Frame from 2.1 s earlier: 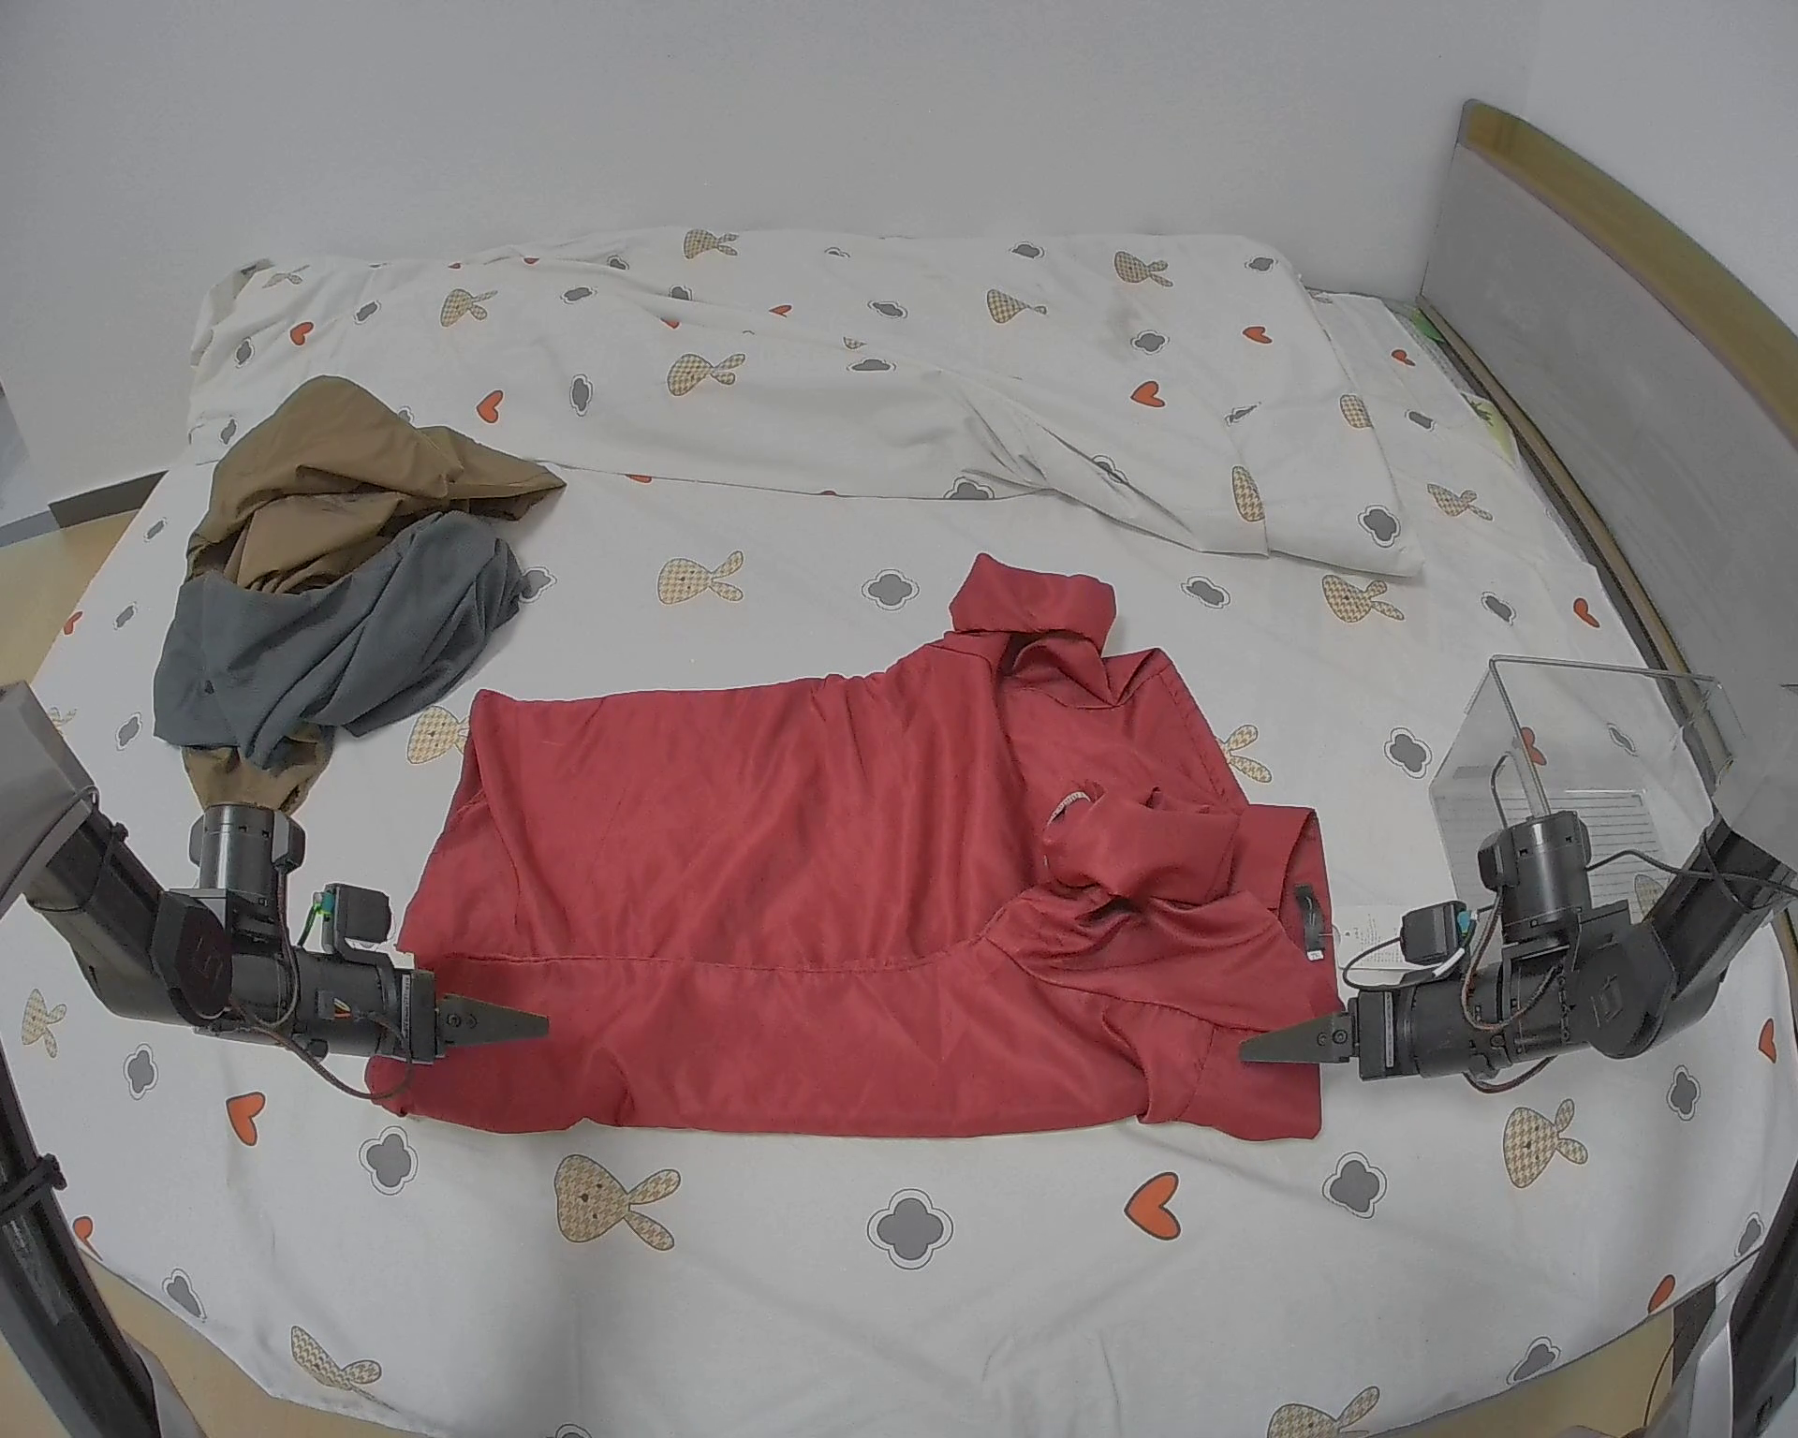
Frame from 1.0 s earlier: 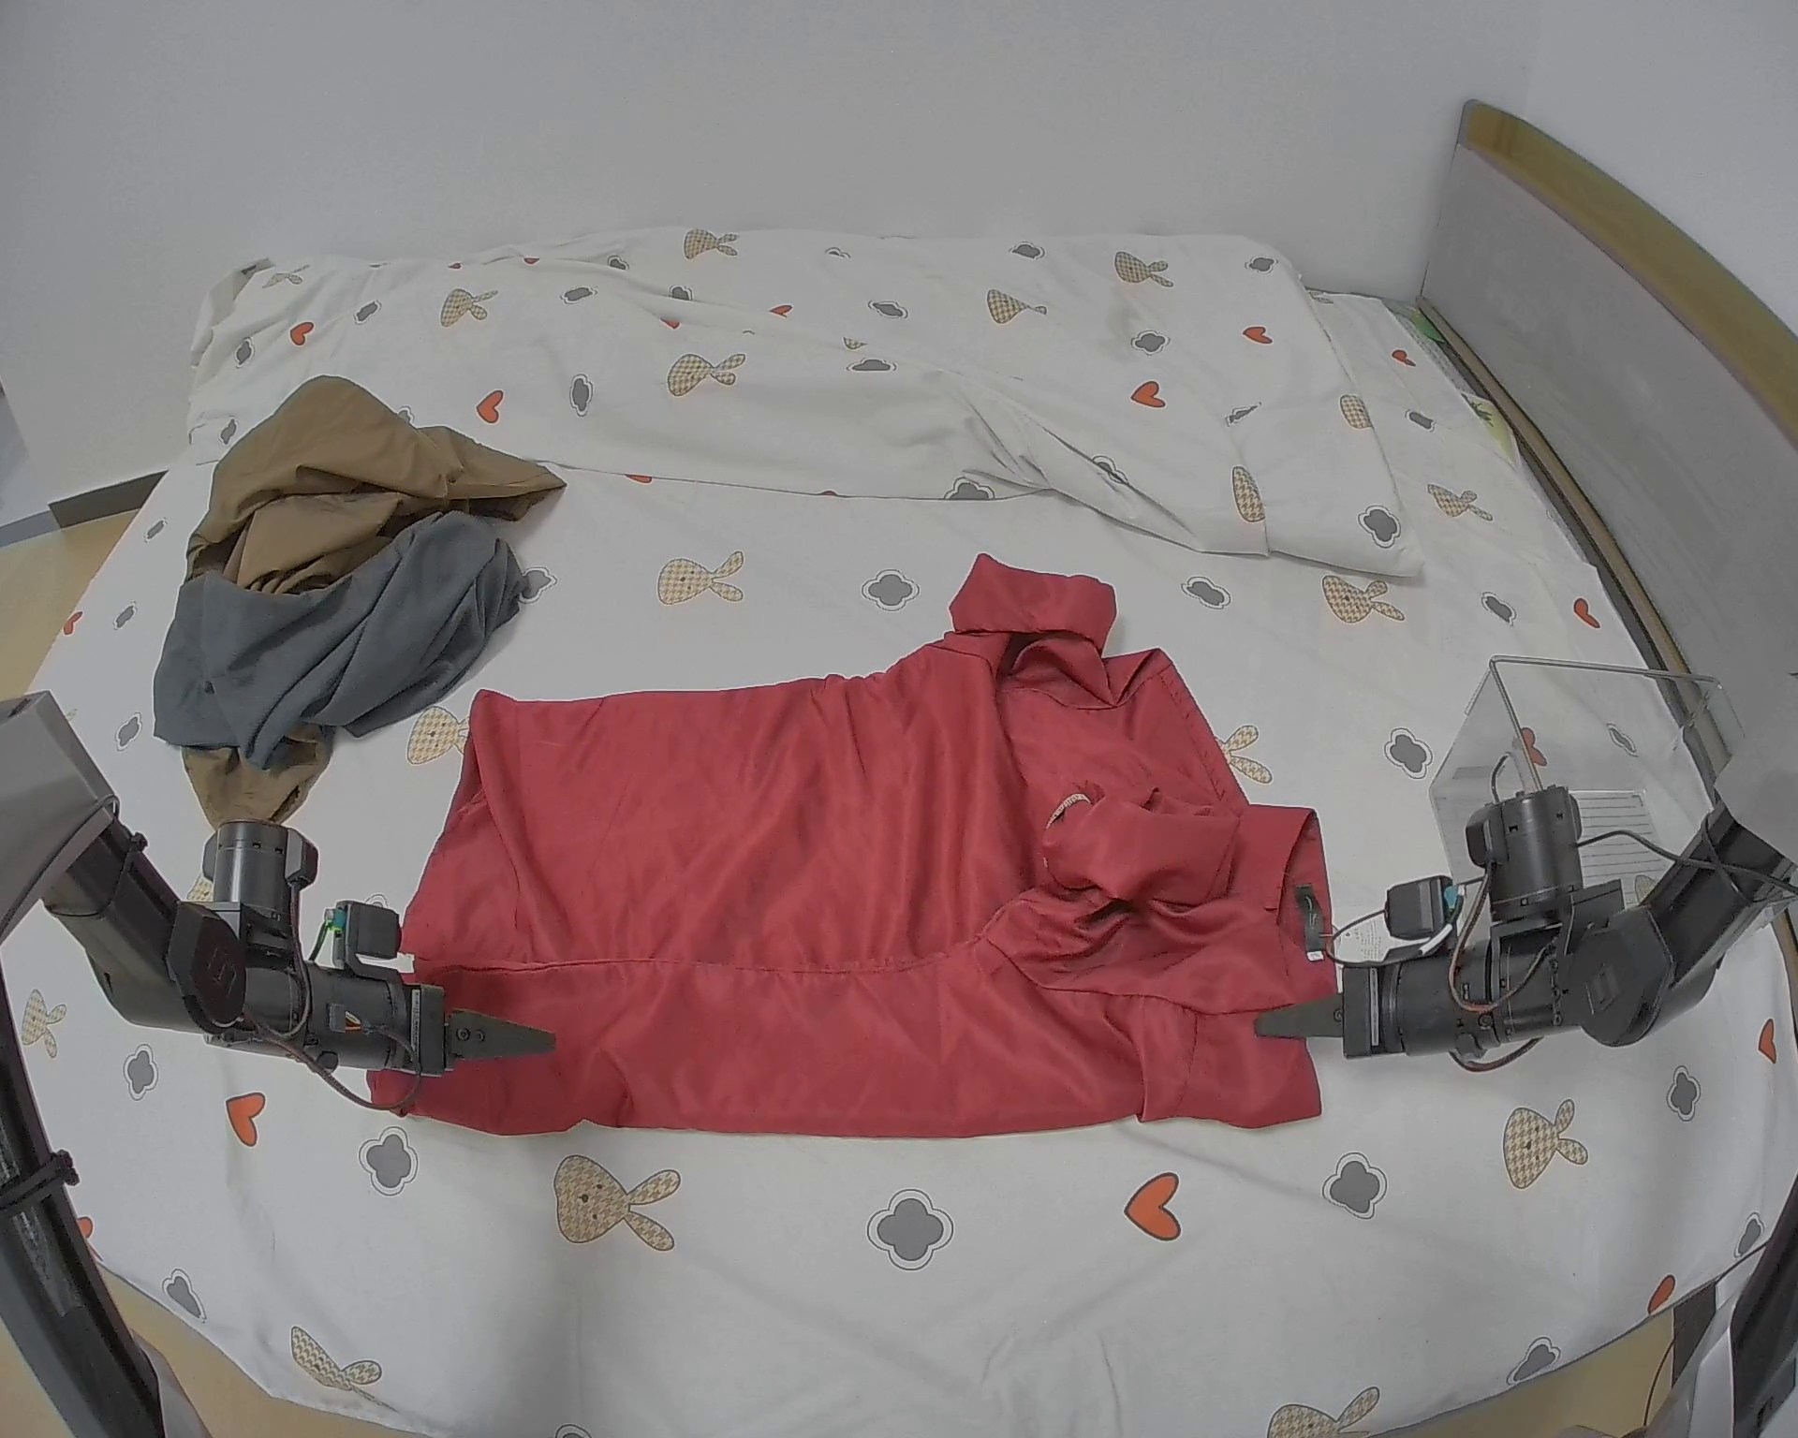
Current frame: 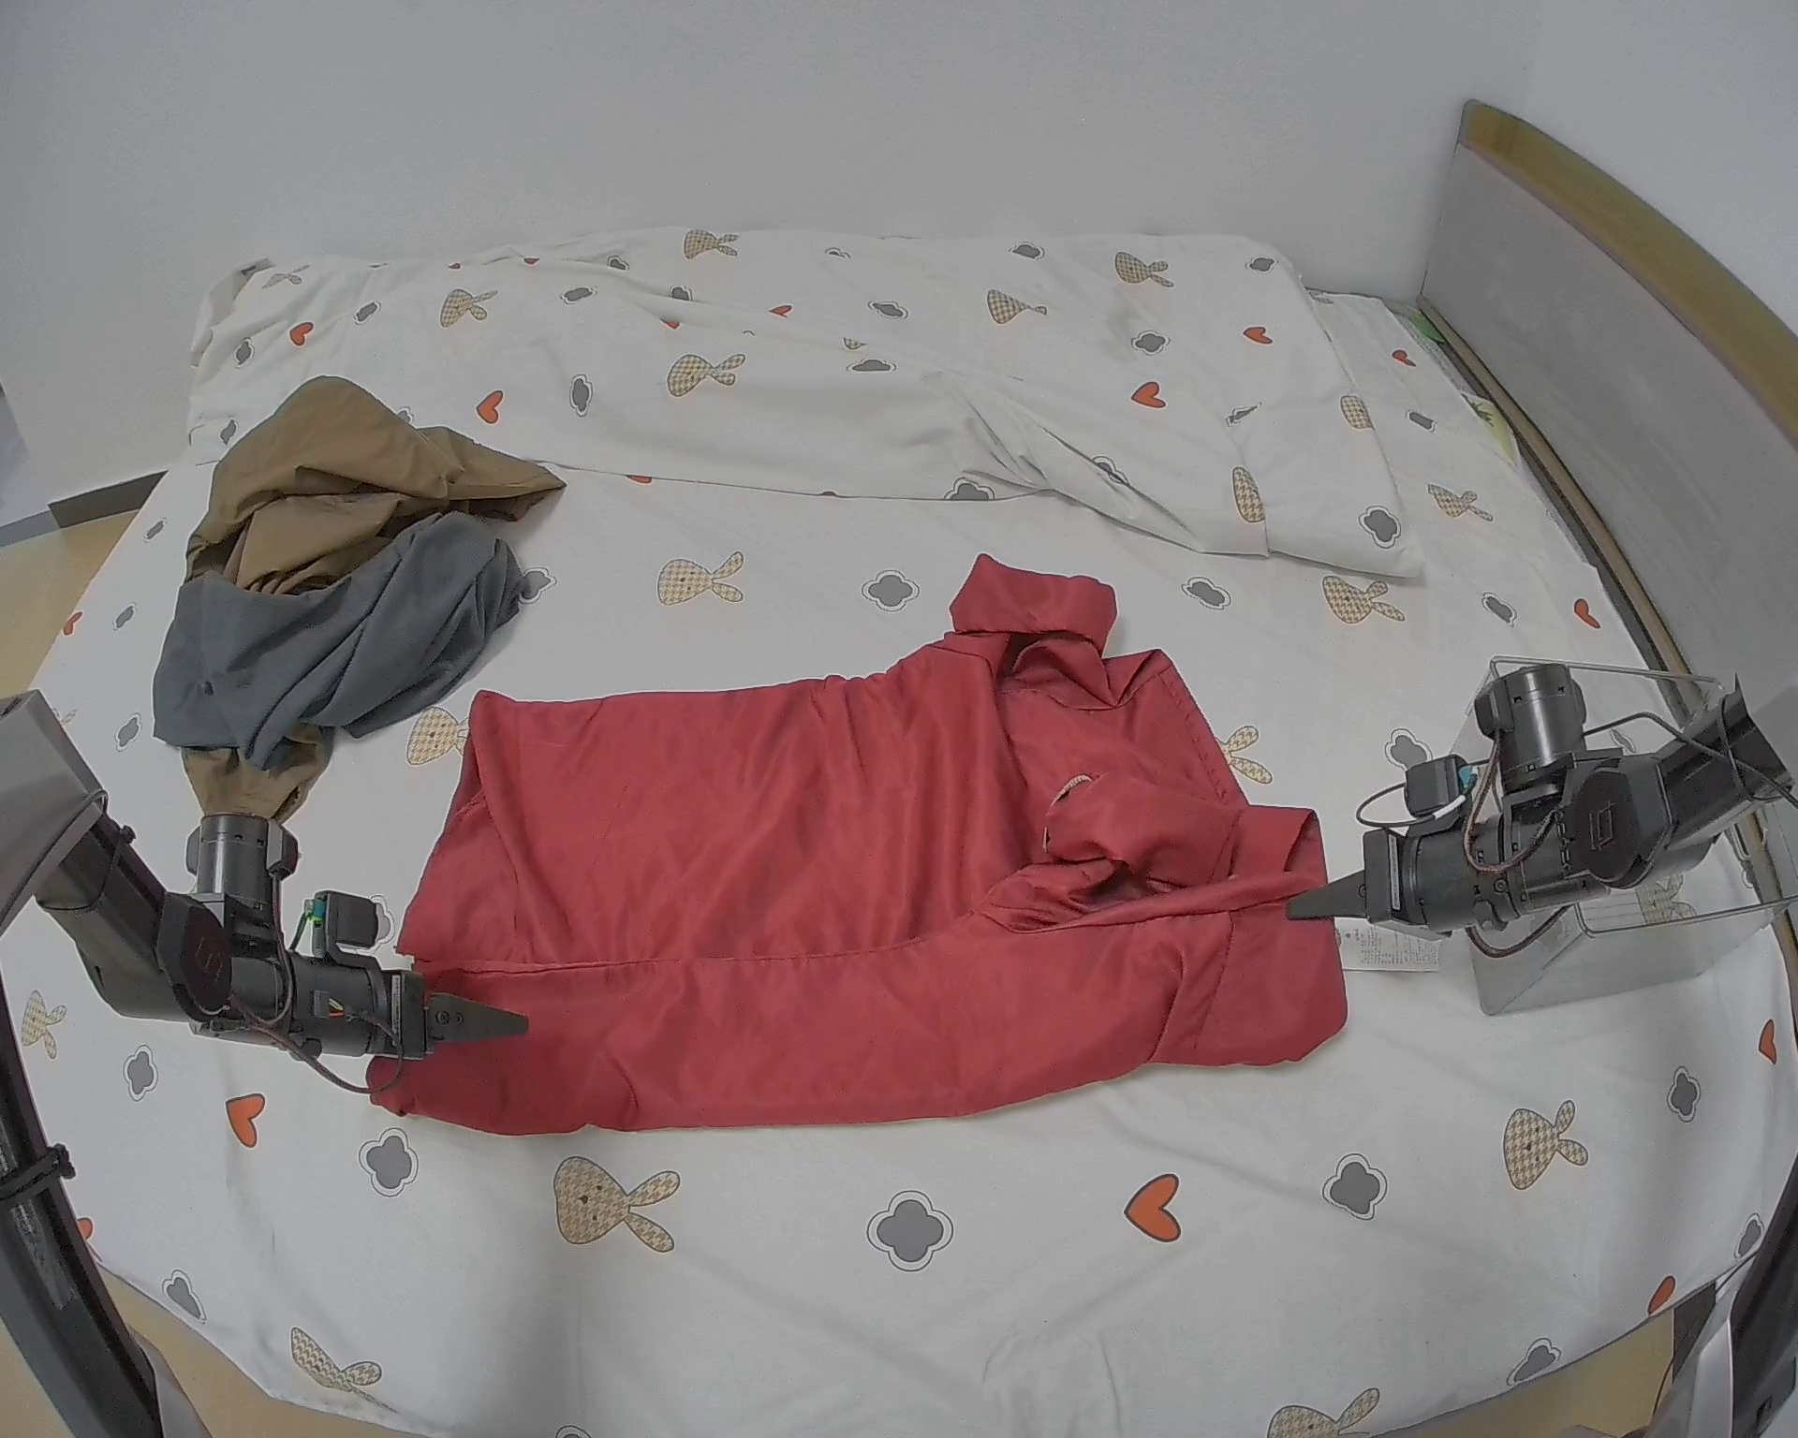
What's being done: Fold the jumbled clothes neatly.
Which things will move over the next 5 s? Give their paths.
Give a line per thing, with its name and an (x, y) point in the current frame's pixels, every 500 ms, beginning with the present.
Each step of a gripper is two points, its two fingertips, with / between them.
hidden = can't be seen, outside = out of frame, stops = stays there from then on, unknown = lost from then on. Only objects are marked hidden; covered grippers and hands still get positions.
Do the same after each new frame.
robot's right gripper: (1291, 897)/(1296, 899) (1256, 973)/(1326, 989) (1255, 1022)/(1318, 1025) (1304, 1029)/(1365, 1030) (1289, 1091)/(1351, 1088) (1238, 1115)/(1301, 1104) (1269, 1118)/(1273, 1117) (1356, 1013)/(1359, 1013) (1378, 997)/(1381, 997) (1366, 1027)/(1374, 1027) (1408, 933)/(1469, 941)

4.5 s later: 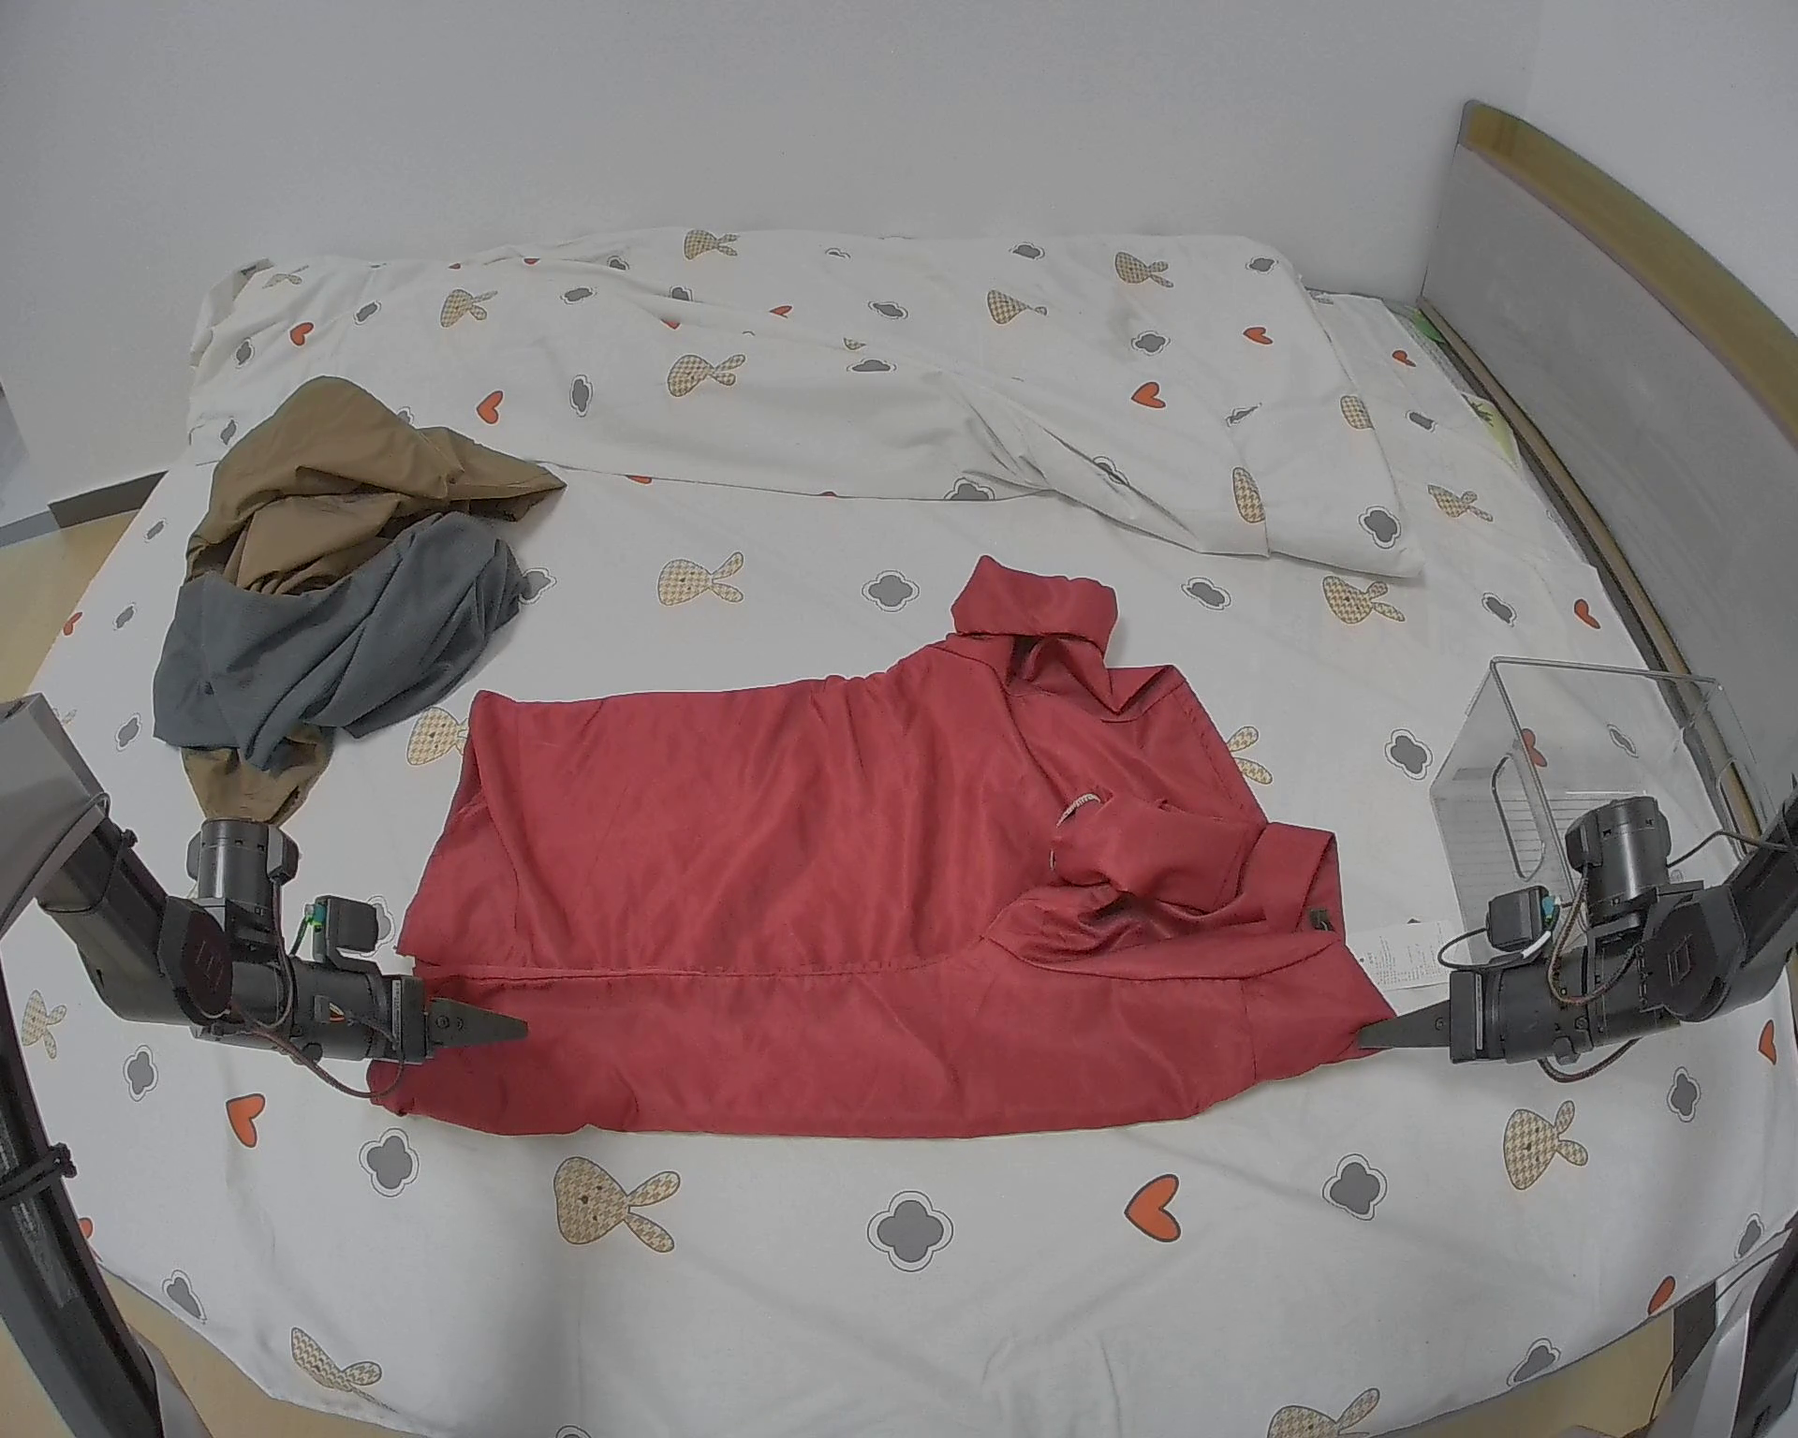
robot's left gripper: (455, 1017)/(526, 1020) (440, 1005)/(511, 1007) (391, 953)/(462, 953) (367, 900)/(440, 897) (370, 881)/(446, 885) (377, 887)/(453, 894) (387, 896)/(464, 905) (389, 899)/(466, 907) stops
robot's right gripper: (1366, 1027)/(1374, 1027) (1408, 933)/(1469, 941) (1309, 858)/(1378, 860) (1165, 816)/(1267, 808) (1106, 787)/(1205, 792) (1101, 890)/(1194, 901) (1105, 902)/(1199, 915) (1113, 784)/(1204, 821) (1141, 805)/(1236, 812) (1134, 818)/(1231, 823) (1176, 838)/(1182, 838)

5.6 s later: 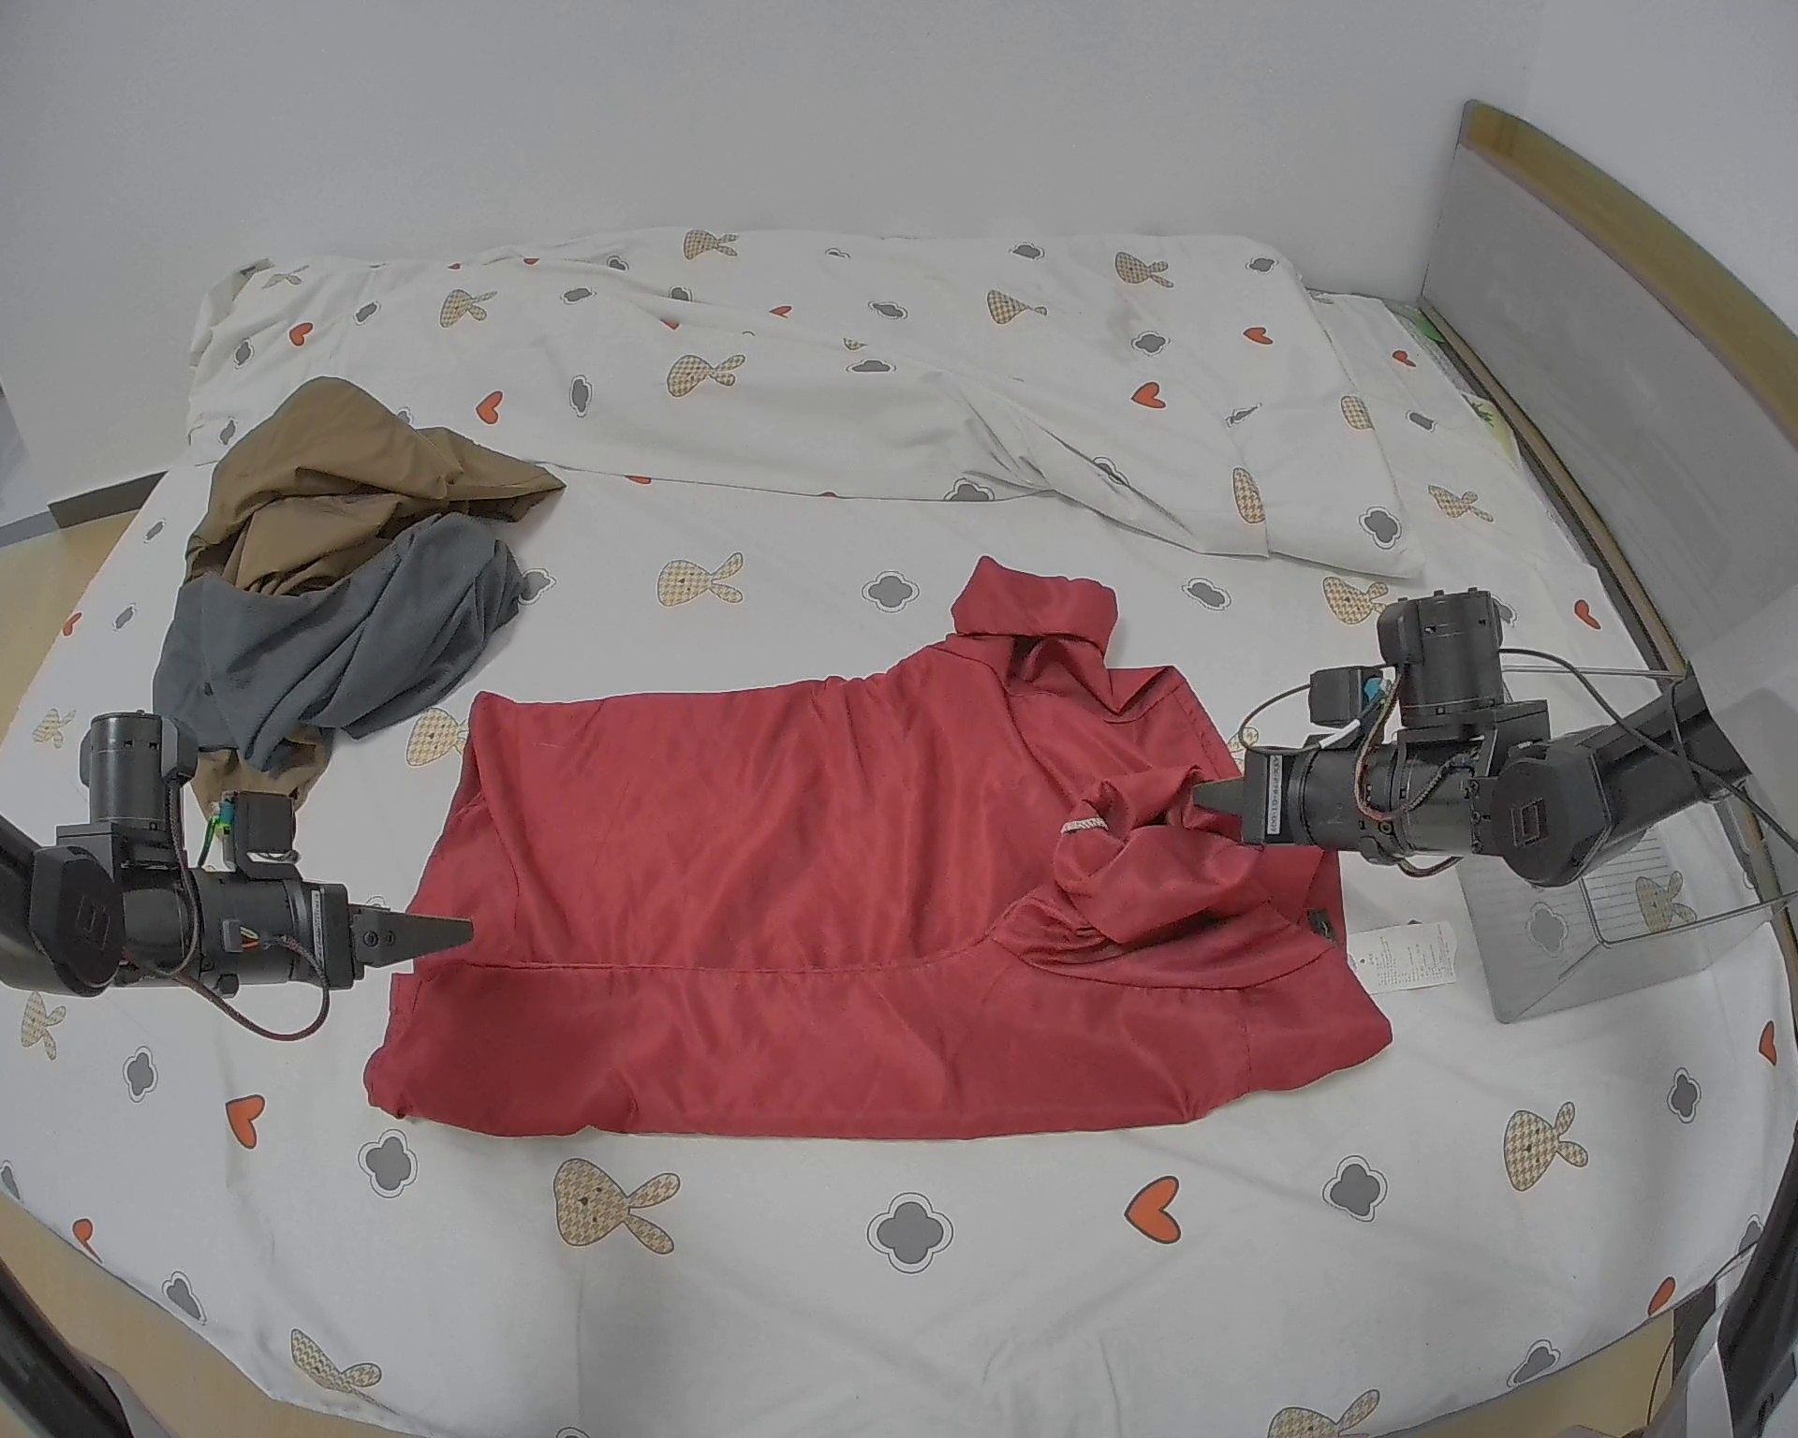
robot's right gripper: (1199, 782)/(1205, 782) (1197, 765)/(1204, 763) (1198, 801)/(1206, 798) (1191, 910)/(1211, 902) (1135, 890)/(1247, 863) (1033, 884)/(1136, 917) (1030, 971)/(1133, 1001) (1023, 1007)/(1122, 1035) (1031, 972)/(1130, 1004) (988, 996)/(1089, 1024) (994, 1021)/(1095, 1050)

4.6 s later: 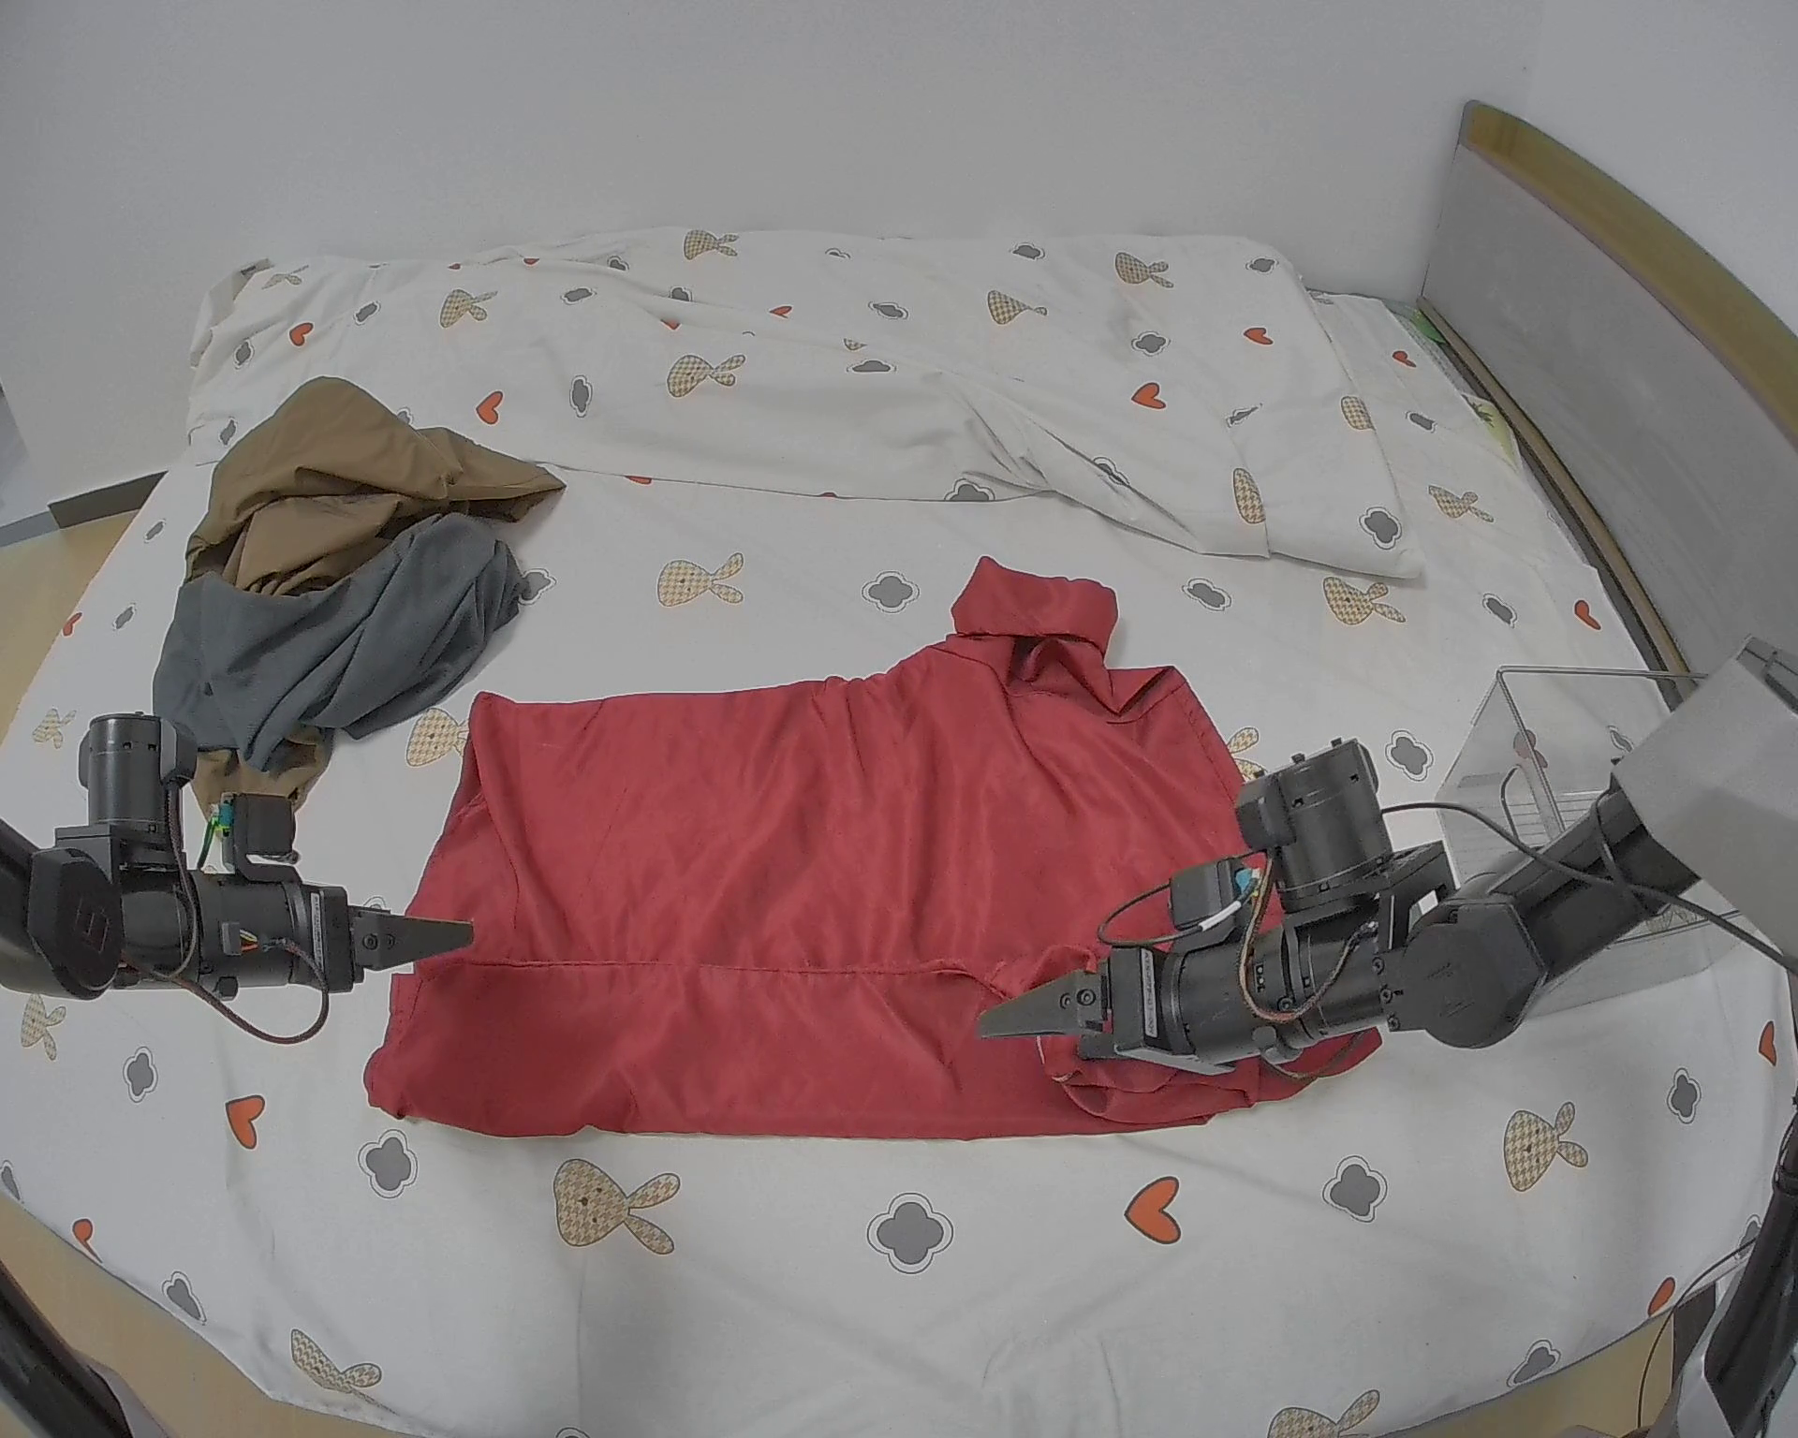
robot's right gripper: (981, 1011)/(1083, 1037) (1003, 1013)/(1102, 1044) (1084, 976)/(1172, 1019) (1156, 968)/(1233, 1021) (1346, 923)/(1394, 972) (1323, 959)/(1372, 1007) (1316, 938)/(1365, 999) (1333, 919)/(1383, 986) (1316, 929)/(1370, 994) (1335, 964)/(1338, 969) (1363, 919)/(1366, 923)

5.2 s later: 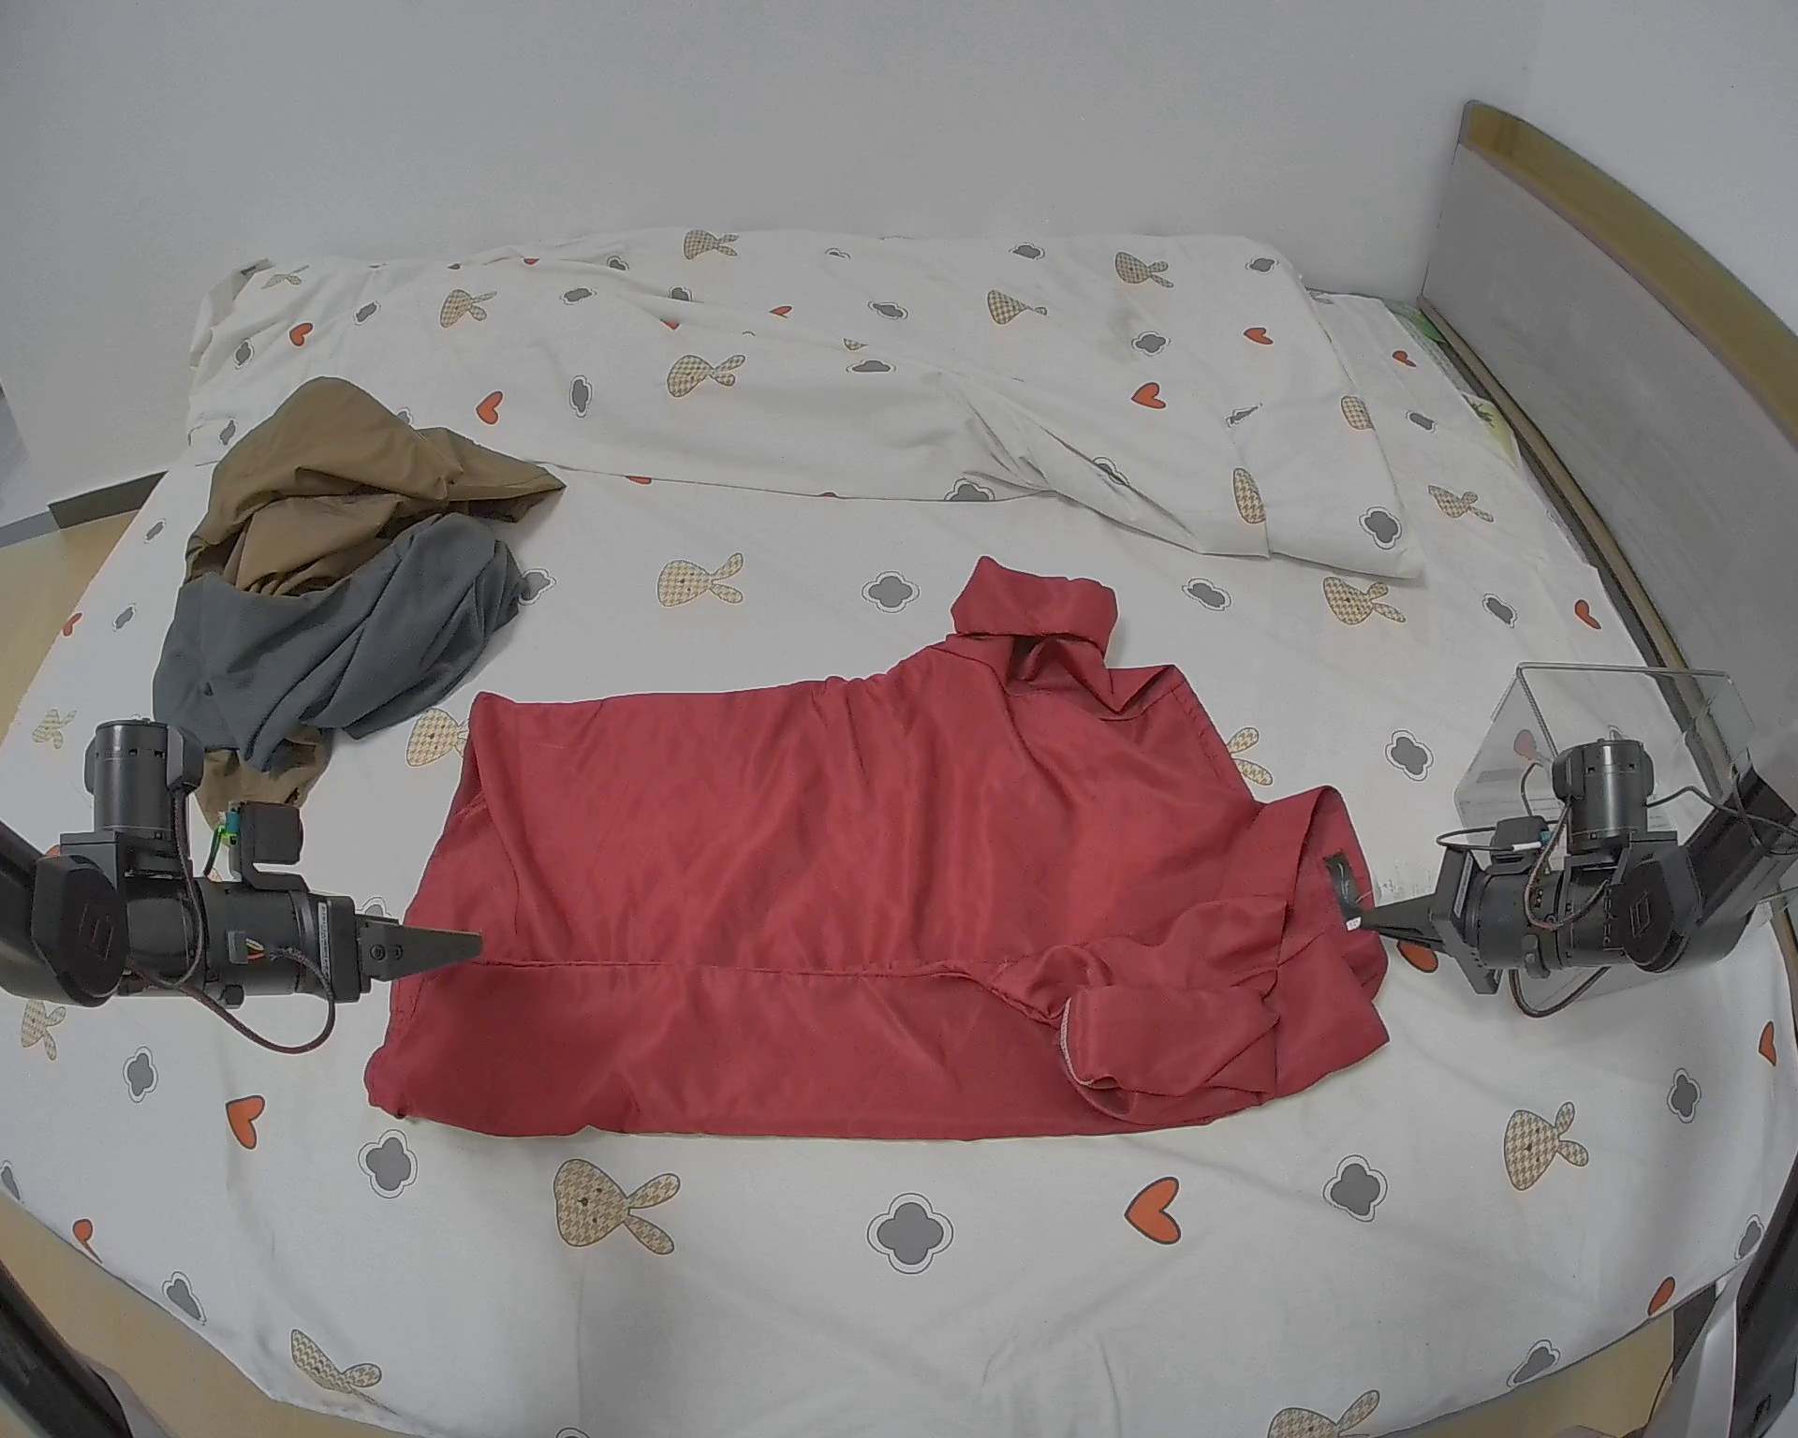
robot's right gripper: (1369, 910)/(1372, 915) (1405, 884)/(1409, 888) (1382, 878)/(1425, 929) (1365, 892)/(1420, 951) (1357, 896)/(1413, 946) (1357, 941)/(1369, 950) (1409, 955)/(1412, 958) (1403, 951)/(1411, 958) (1408, 843)/(1464, 886) (1320, 750)/(1390, 784) (1294, 762)/(1366, 794)

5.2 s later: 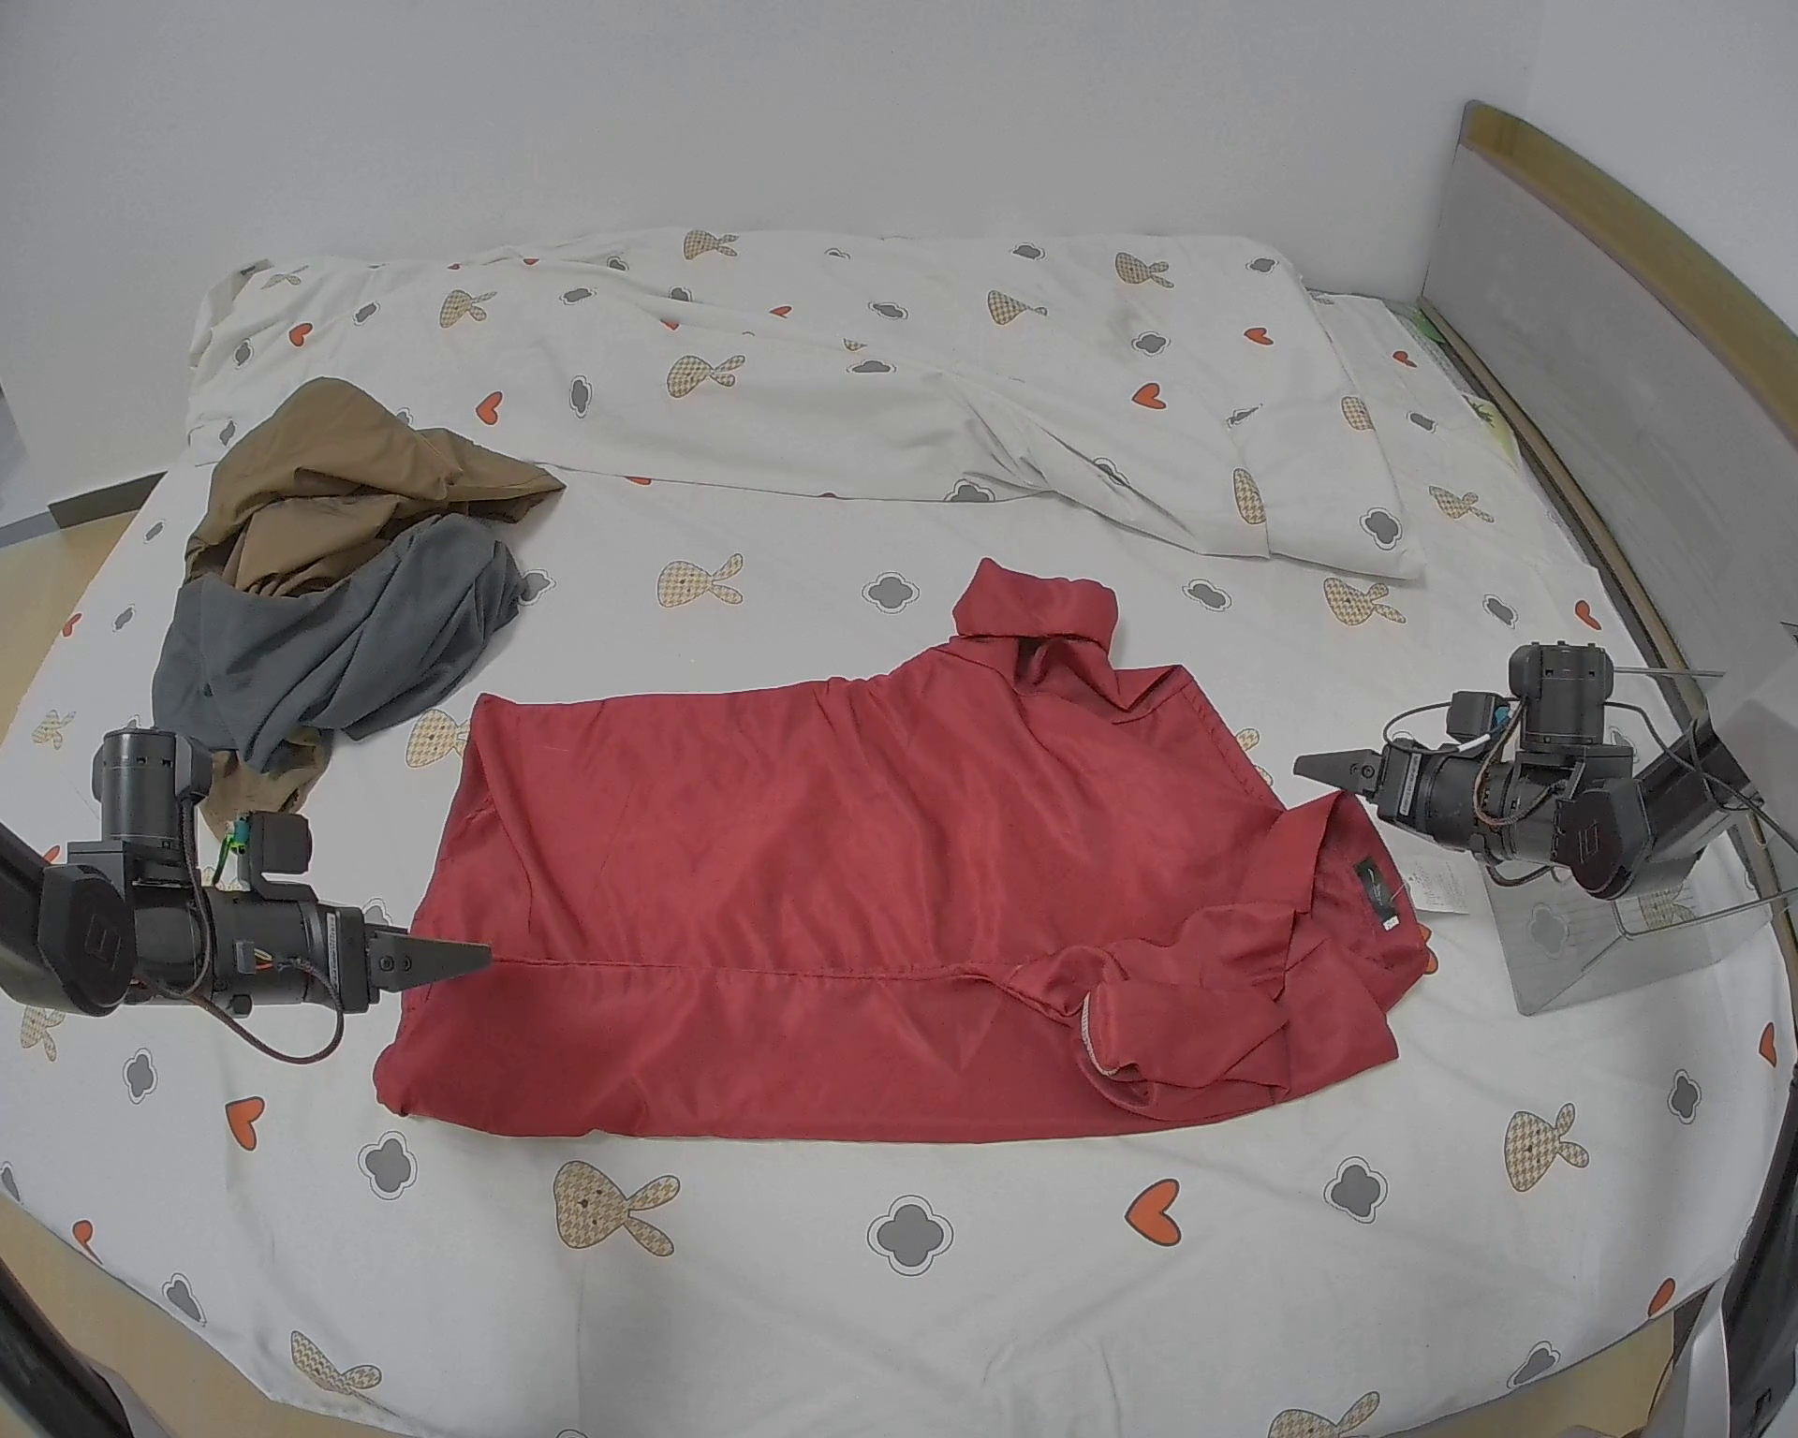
robot's left gripper: (412, 927)/(490, 944) (414, 929)/(491, 947) (414, 930)/(492, 948) (415, 931)/(493, 949) (419, 928)/(497, 947) (413, 927)/(494, 946) (396, 989)/(502, 998) (400, 1037)/(526, 1101) (429, 1082)/(558, 1164) (430, 1066)/(551, 1167) (442, 973)/(537, 1092)
robot's right gripper: (1302, 754)/(1373, 787) (1295, 783)/(1372, 811) (1331, 801)/(1337, 803) (1362, 789)/(1367, 791) (1350, 784)/(1379, 796) (1374, 701)/(1448, 744) (1382, 762)/(1451, 832) (1351, 972)/(1436, 1057) (1305, 946)/(1373, 1018) (1329, 971)/(1412, 968) (1376, 1053)/(1483, 975)

